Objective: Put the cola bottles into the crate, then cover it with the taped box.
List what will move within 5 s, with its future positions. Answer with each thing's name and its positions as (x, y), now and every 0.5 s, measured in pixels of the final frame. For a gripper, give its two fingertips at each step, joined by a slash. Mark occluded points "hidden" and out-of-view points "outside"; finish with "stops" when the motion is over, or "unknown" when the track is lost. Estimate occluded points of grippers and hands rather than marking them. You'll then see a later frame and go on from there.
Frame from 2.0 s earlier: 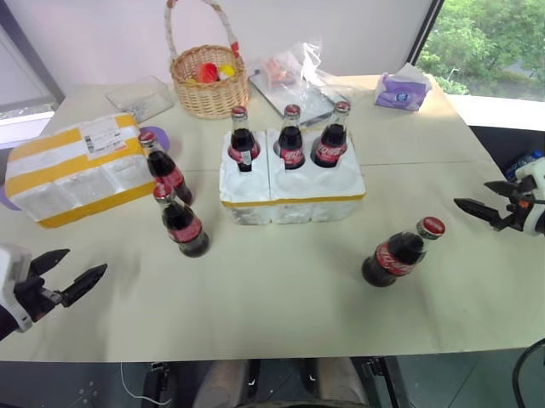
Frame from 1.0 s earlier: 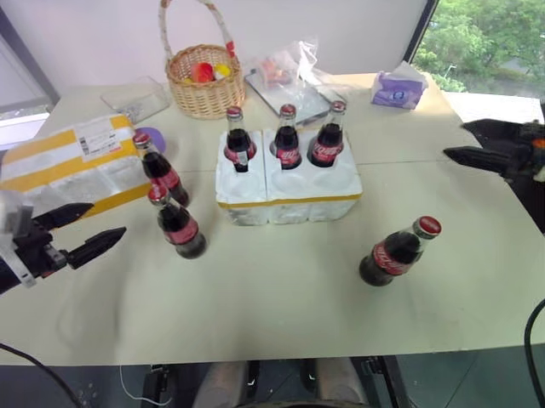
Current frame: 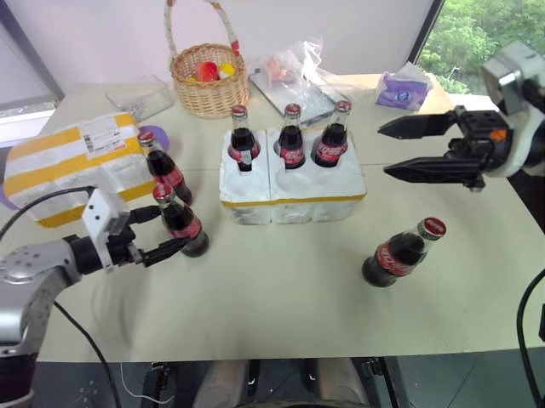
glass cola bottle: (182, 224) (186, 218) (188, 202) (181, 200) (221, 127) (295, 127) (304, 149) (306, 167) stops
left gripper: (169, 208)/(192, 239) (180, 218)/(202, 238) (189, 206)/(209, 227) (182, 207)/(203, 229) (227, 144)/(247, 172) (294, 139)/(305, 165) (305, 156)/(313, 183) (284, 145)/(301, 178) (238, 141)/(257, 173) (197, 153)/(219, 179) (166, 158)/(190, 180)
right gripper: (377, 131)/(383, 169) (371, 137)/(378, 177) (370, 146)/(375, 184) (370, 151)/(371, 187) (369, 147)/(368, 182) (380, 143)/(372, 177) (387, 144)/(374, 176) (381, 140)/(369, 172) (376, 139)/(365, 170) (372, 138)/(362, 171) (369, 139)/(359, 173)

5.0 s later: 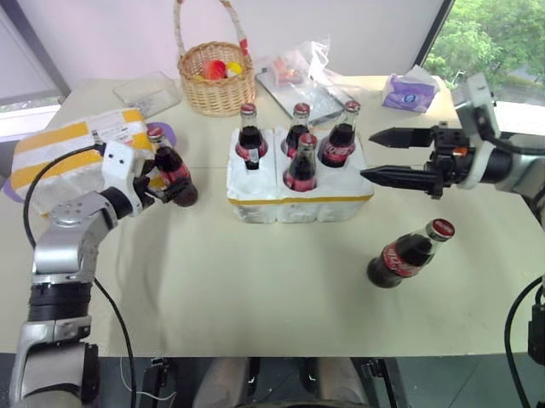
glass cola bottle: (173, 169) (167, 171) (162, 88) (234, 137) (242, 153) (247, 165) (253, 166) stops
glass cola bottle: (404, 255) (404, 255) (404, 255) (404, 255) (404, 255) (404, 255) (404, 255) (404, 255) (404, 255) (414, 241) (439, 169)
left gripper: (166, 158)/(190, 180) (170, 161)/(192, 174) (175, 82)/(195, 94) (238, 129)/(259, 150) (245, 140)/(262, 166) (231, 137)/(247, 170) (236, 162)/(240, 200) (242, 167)/(244, 207) (247, 165)/(250, 207) stops
right gripper: (369, 139)/(359, 173) (371, 144)/(361, 176) (376, 149)/(364, 179) (386, 152)/(370, 182) (392, 152)/(374, 181) (417, 153)/(396, 181) (472, 185)/(444, 209) (455, 218)/(427, 239) (427, 237)/(399, 256) (412, 230)/(386, 243) (422, 165)/(402, 171)

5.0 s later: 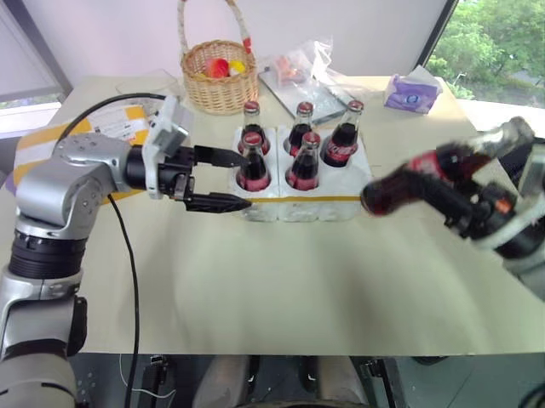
glass cola bottle: (439, 169) (373, 149) (346, 164) (345, 167) (352, 167) stops
white foam box with yellow tape: (83, 167) (83, 167) (83, 167) (83, 167) (89, 161) (89, 161) (102, 152) (99, 150) stops
left gripper: (250, 161)/(252, 204) (240, 161)/(249, 203) (225, 164)/(238, 202) (104, 170)/(138, 201) (4, 202)/(28, 226) (13, 180)/(44, 204) (34, 173)/(61, 189) (31, 167)/(57, 184) (26, 162)/(52, 179) (29, 164)/(53, 179) (34, 168)/(55, 179)
right gripper: (422, 165)/(402, 171) (366, 149)/(347, 157) (342, 150)/(320, 178) (406, 87)/(398, 116) (397, 113)/(392, 140) (431, 105)/(421, 129) (456, 107)/(441, 129) (453, 110)/(438, 131) (447, 112)/(431, 134) (449, 113)/(432, 133) (455, 114)/(436, 132)

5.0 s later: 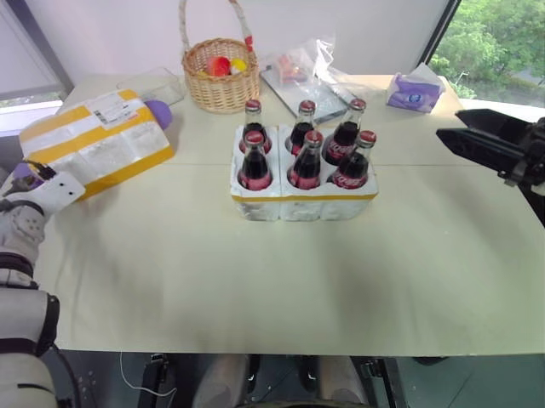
white foam box with yellow tape: (96, 147) (97, 146) (82, 146) (73, 146) (70, 147) (71, 146) (72, 145) (70, 145) (77, 145) (99, 154) (111, 153)
left gripper: (34, 168)/(55, 179) (26, 161)/(60, 179) (17, 170)/(53, 189) (13, 168)/(41, 187) (11, 169)/(38, 186) (13, 169)/(40, 184) (15, 168)/(43, 181) (15, 168)/(39, 179) (17, 168)/(40, 179) (31, 180)/(55, 193) (43, 181)/(70, 195)
right gripper: (455, 114)/(436, 132) (461, 114)/(442, 131) (458, 115)/(439, 131) (435, 115)/(420, 130) (432, 120)/(418, 136) (436, 127)/(422, 145) (440, 134)/(426, 154) (439, 142)/(425, 164) (436, 145)/(423, 170) (426, 146)/(415, 172) (423, 149)/(412, 177)

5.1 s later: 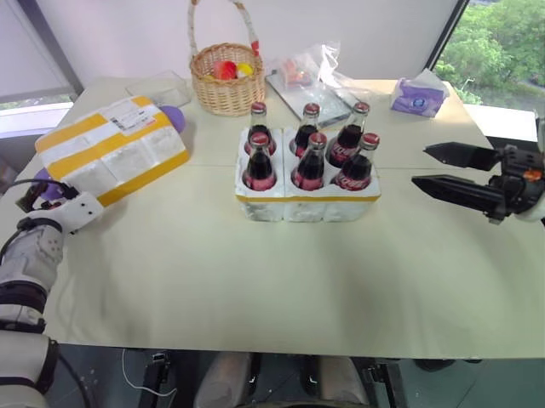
white foam box with yellow tape: (112, 152) (118, 148) (115, 147) (111, 143) (121, 126) (223, 100) (306, 82) (309, 99) (313, 125) (306, 136) (301, 140)
left gripper: (45, 181)/(73, 195) (59, 172)/(80, 187) (49, 167)/(70, 181) (48, 167)/(61, 175) (47, 142)/(61, 152) (135, 94)/(144, 111) (206, 60)/(211, 81) (212, 80)/(215, 96) (206, 81)/(221, 140) (186, 112)/(204, 159) (173, 150)/(186, 183)
right gripper: (422, 150)/(411, 178) (420, 150)/(406, 178) (425, 148)/(409, 175) (429, 147)/(414, 172) (434, 147)/(419, 172) (432, 154)/(416, 177) stops

